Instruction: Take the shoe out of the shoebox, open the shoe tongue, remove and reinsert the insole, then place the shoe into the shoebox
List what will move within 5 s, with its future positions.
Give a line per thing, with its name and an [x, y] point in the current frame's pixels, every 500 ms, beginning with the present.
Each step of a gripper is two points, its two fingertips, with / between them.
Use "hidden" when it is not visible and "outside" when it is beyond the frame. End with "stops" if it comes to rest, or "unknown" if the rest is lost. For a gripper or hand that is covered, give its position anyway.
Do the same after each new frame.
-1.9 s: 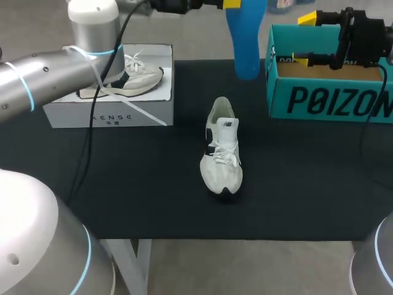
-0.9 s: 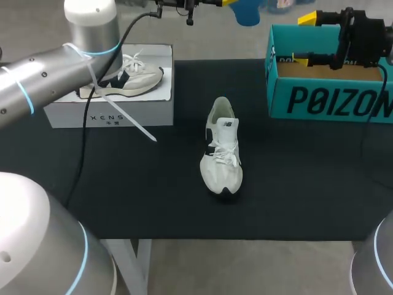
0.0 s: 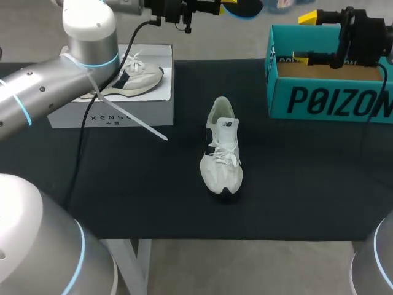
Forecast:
black and blue insole: [243, 4] [251, 8] [259, 12] [264, 13] [264, 14] [262, 14] [261, 14] [259, 16] [263, 17] [252, 20] [245, 18]
left gripper: [236, 6]/[237, 1] [243, 18]/[245, 14] [251, 26]/[253, 23] [256, 30]/[258, 23] [240, 40]/[244, 23] [198, 54]/[209, 28] [158, 71]/[174, 39] [126, 92]/[144, 65] [115, 95]/[132, 67] stops
right gripper: [298, 21]/[293, 55] [288, 11]/[285, 44] [277, 10]/[276, 34] [269, 19]/[270, 28] [267, 23]/[268, 26] [266, 22]/[267, 25] [265, 22]/[265, 25] [264, 26]/[264, 29] [267, 28]/[267, 31] [255, 29]/[257, 33] [249, 28]/[250, 31]

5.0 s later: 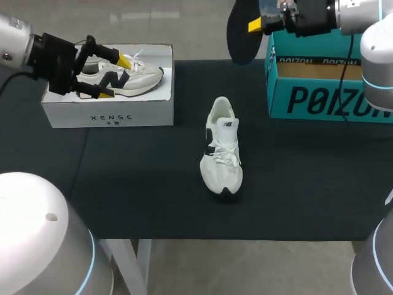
black and blue insole: [245, 18] [239, 23] [229, 39] [223, 53] [222, 59] [219, 67] [218, 80] [219, 92] [221, 100] [222, 101] [221, 116]
right gripper: [249, 28]/[250, 31] [243, 34]/[244, 37] [233, 54]/[235, 57] [227, 69]/[229, 72] [226, 74]/[227, 76] [223, 83]/[224, 85] [222, 94]/[223, 97] [223, 105]/[225, 108] [225, 107]/[226, 110] [225, 102]/[227, 105] [223, 120]/[225, 122]

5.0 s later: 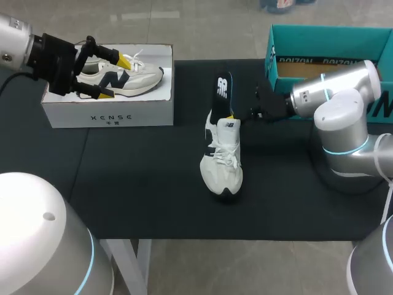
black and blue insole: [221, 116] [222, 118] [222, 125] [221, 132] [221, 137] [221, 143] [221, 145] stops
right gripper: [223, 120]/[225, 122] [225, 105]/[226, 108] [224, 108]/[225, 111] [223, 110]/[225, 112] [222, 111]/[223, 113] [221, 115]/[222, 118] [221, 111]/[222, 114] [218, 115]/[220, 117] [215, 106]/[218, 110] [223, 103]/[227, 106] [229, 107]/[233, 108]

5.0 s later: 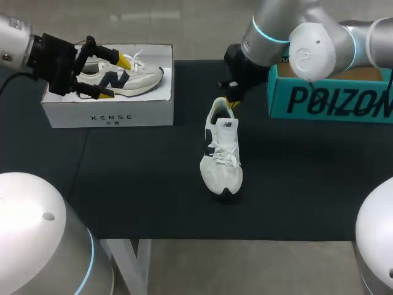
right gripper: [229, 107]/[233, 108] [228, 117]/[232, 118] [225, 125]/[229, 126] [223, 128]/[228, 128] [224, 125]/[228, 125] [220, 129]/[224, 130] [220, 129]/[224, 129] [219, 127]/[223, 128] stops

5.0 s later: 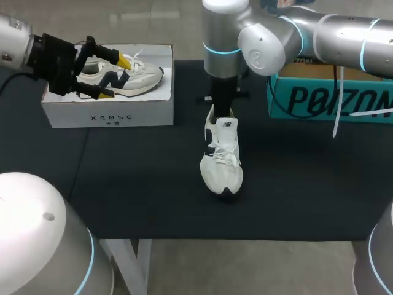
right gripper: [220, 126]/[224, 126] [221, 128]/[225, 128] [214, 130]/[225, 130] [207, 131]/[231, 132] [201, 133]/[237, 133] [199, 130]/[235, 131] [203, 127]/[232, 129] [220, 132]/[225, 132] [219, 136]/[223, 136] [217, 130]/[220, 129] [214, 125]/[217, 124]

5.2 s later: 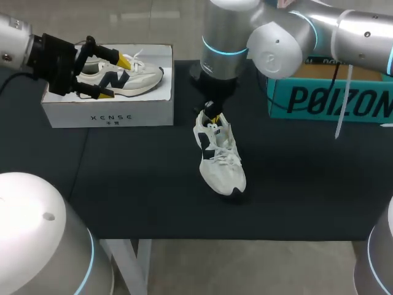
black and blue insole: [220, 152] [220, 152] [220, 152] [220, 152] [220, 152] [212, 143] [209, 128] [204, 123] [210, 97] [218, 80] [221, 77]
white sneaker: [219, 149] [219, 149] [219, 149] [219, 149] [219, 149] [211, 141] [208, 125] [204, 120] [210, 94] [217, 76] [219, 73]
right gripper: [213, 123]/[216, 122] [217, 113]/[219, 111] [213, 107]/[215, 103] [212, 112]/[213, 99] [210, 116]/[210, 109] [209, 107]/[209, 102] [206, 89]/[207, 86] [204, 81]/[204, 77] [219, 55]/[222, 51] [239, 38]/[244, 35] [245, 36]/[250, 32]

